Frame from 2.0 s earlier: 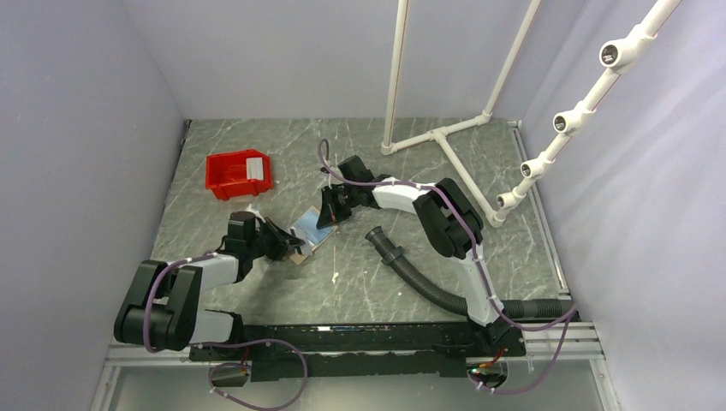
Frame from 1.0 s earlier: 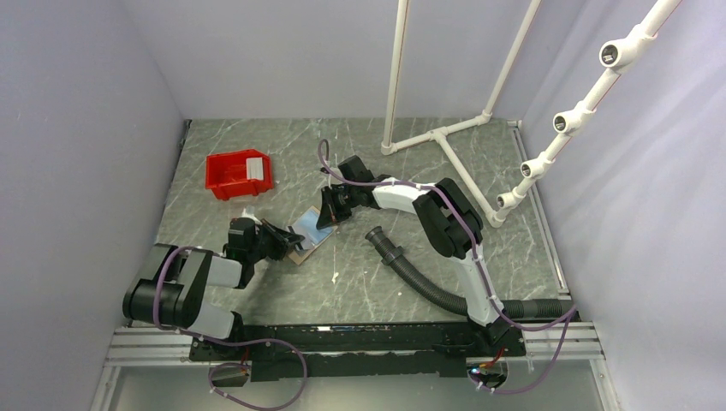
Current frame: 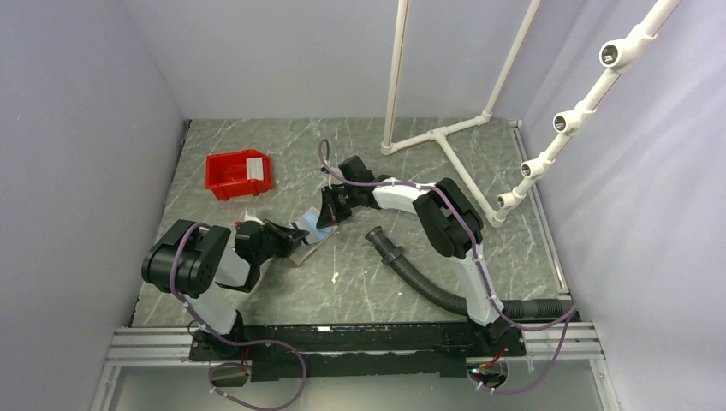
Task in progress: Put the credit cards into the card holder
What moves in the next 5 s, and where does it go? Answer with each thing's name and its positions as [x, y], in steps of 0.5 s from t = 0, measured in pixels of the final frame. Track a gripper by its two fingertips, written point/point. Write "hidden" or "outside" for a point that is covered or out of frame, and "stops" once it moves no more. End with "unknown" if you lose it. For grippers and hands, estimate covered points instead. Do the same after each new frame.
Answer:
tan card holder with blue sleeves: [310, 235] [310, 235] [310, 235] [310, 235] [310, 234] [314, 232] [318, 230] [319, 229] [323, 226] stops
silver card with black stripe: [305, 232] [304, 240] [304, 237] [302, 234] [304, 231] [311, 228] [316, 226] [318, 225] [322, 222] stops
robot's left gripper: [307, 232]/[307, 232] [299, 241]/[305, 226] [303, 242]/[304, 239] [300, 238]/[300, 238] [302, 236]/[302, 236] [310, 235]/[310, 235] [315, 231]/[315, 231] [317, 230]/[317, 230] [321, 226]/[321, 226] [322, 226]/[322, 226] [326, 222]/[326, 222]
robot's right gripper: [317, 227]/[318, 227] [317, 227]/[317, 227] [317, 228]/[317, 228] [316, 228]/[316, 228] [320, 224]/[324, 223] [324, 219]/[328, 219] [326, 222]/[330, 222] [329, 220]/[333, 220] [336, 216]/[340, 215] [342, 214]/[345, 214] [344, 213]/[345, 213]

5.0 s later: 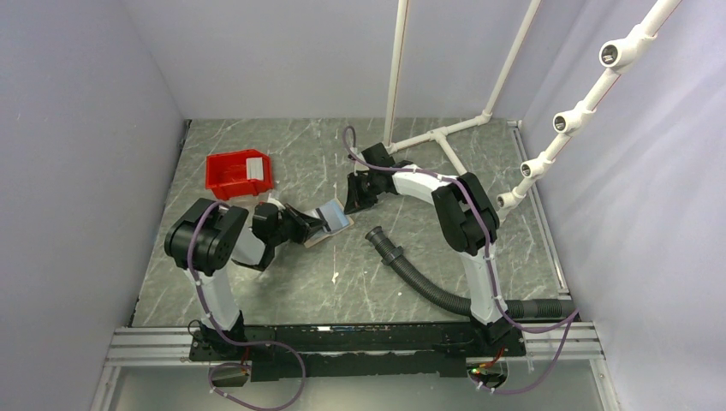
tan card holder with blue sleeves: [324, 224] [326, 224] [323, 226] [322, 232] [321, 232] [318, 236] [318, 236] [315, 243] [314, 243] [325, 243] [327, 241]
silver card with black stripe: [326, 219] [327, 218] [324, 221] [323, 227] [323, 226] [320, 234] [321, 236] [320, 242] [321, 240] [329, 239] [331, 237]
robot's left gripper: [326, 222]/[326, 222] [326, 222]/[326, 222] [323, 225]/[326, 219] [322, 233]/[322, 232] [324, 230]/[324, 230] [319, 237]/[325, 228] [320, 239]/[333, 222] [313, 247]/[333, 231] [313, 245]/[326, 237] [309, 241]/[327, 230] [320, 235]/[327, 231]
robot's right gripper: [344, 213]/[345, 213] [343, 213]/[344, 213] [342, 216]/[343, 216] [340, 222]/[342, 222] [341, 224]/[342, 225] [342, 229]/[343, 229] [342, 230]/[343, 230] [340, 232]/[341, 232] [338, 232]/[339, 232] [336, 233]/[337, 233] [340, 230]/[345, 230]

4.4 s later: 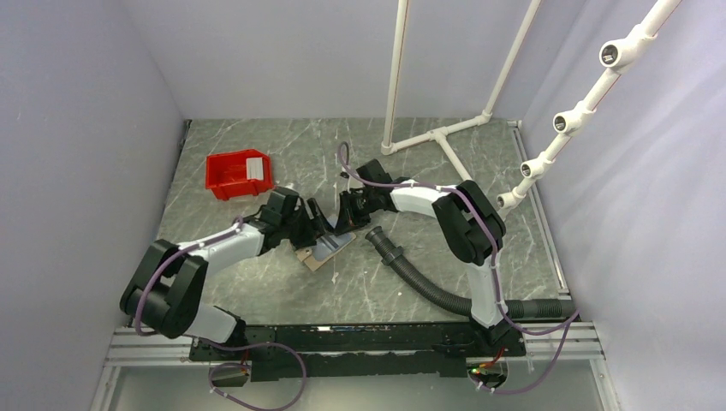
robot's left gripper: [317, 241]/[335, 231] [317, 236]/[325, 231] [329, 242]/[329, 242] stops
robot's right gripper: [335, 233]/[337, 233] [339, 231]/[344, 231] [340, 229]/[346, 229] stops

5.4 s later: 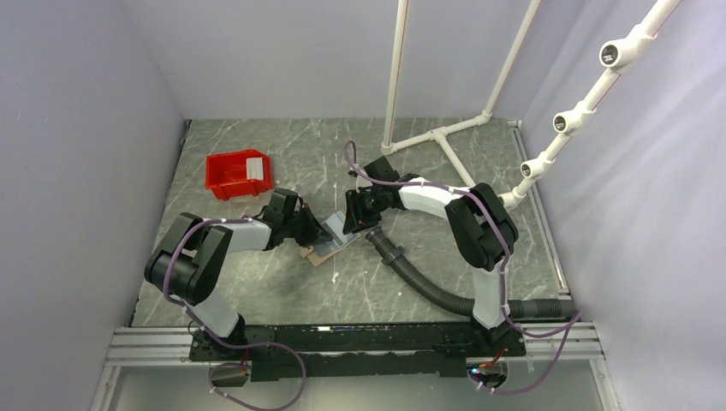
robot's left gripper: [331, 237]/[331, 237] [327, 240]/[329, 238] [305, 240]/[316, 232] [279, 219]/[294, 206] [247, 176]/[269, 156] [240, 168]/[263, 153] [244, 171]/[267, 157] [250, 175]/[268, 161] [252, 170]/[266, 159] [254, 166]/[262, 160] [250, 164]/[251, 164]
robot's right gripper: [344, 232]/[351, 232] [340, 235]/[345, 234] [320, 236]/[326, 234] [318, 236]/[326, 237] [329, 230]/[339, 229] [334, 235]/[343, 233] stops

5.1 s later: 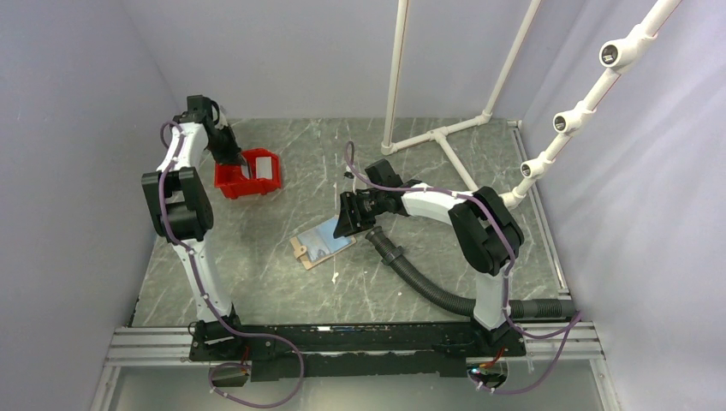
silver card with black stripe: [246, 169] [260, 149] [330, 189] [328, 180] [328, 176] [344, 203] [339, 234] [336, 237] [332, 239] [333, 236] [338, 230]
robot's left gripper: [245, 164]/[245, 164] [260, 143]/[260, 143] [329, 186]/[329, 186] [321, 173]/[321, 173] [321, 168]/[321, 168] [318, 215]/[319, 214] [312, 246]/[312, 246] [308, 253]/[308, 253] stops
robot's right gripper: [335, 235]/[344, 234] [335, 234]/[345, 233] [340, 181]/[344, 186] [337, 181]/[337, 185] [334, 184]/[334, 184] [354, 217]/[354, 217] [350, 240]/[350, 240] [347, 244]/[347, 244] [343, 245]/[343, 245] [350, 240]/[350, 240] [346, 236]/[346, 236]

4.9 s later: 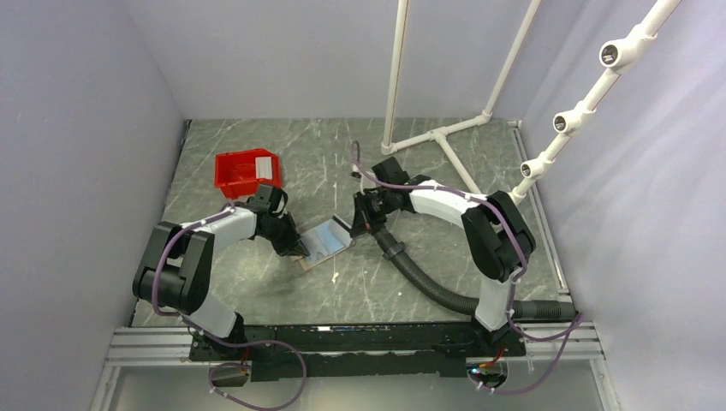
silver card with black stripe: [339, 229] [331, 236] [331, 238] [334, 239] [335, 240] [331, 239] [321, 237] stops
robot's right gripper: [351, 235]/[351, 235] [340, 243]/[341, 243] [345, 243]/[345, 243] [346, 243]/[346, 243] [348, 245]/[348, 245] [344, 244]/[344, 244] [335, 242]/[335, 242] [331, 245]/[331, 245] [329, 243]/[336, 242] stops

